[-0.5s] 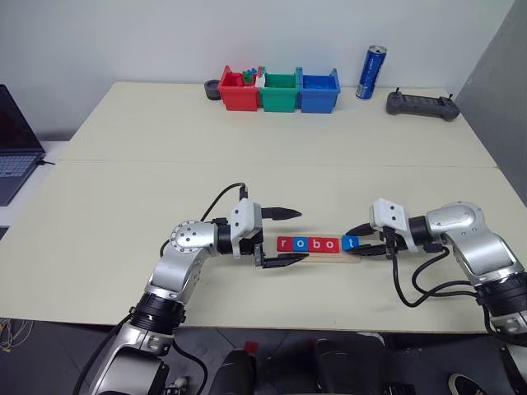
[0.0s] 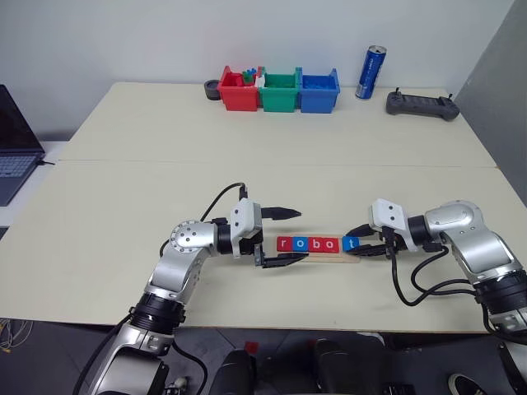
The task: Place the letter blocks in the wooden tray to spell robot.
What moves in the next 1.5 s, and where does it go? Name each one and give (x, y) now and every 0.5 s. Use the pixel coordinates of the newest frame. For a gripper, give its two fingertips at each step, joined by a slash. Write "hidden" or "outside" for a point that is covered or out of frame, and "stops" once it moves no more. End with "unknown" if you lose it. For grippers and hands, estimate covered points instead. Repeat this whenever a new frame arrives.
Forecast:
right gripper: (345, 235)/(345, 252) (344, 236)/(344, 253) (350, 236)/(350, 250) (357, 236)/(357, 245)

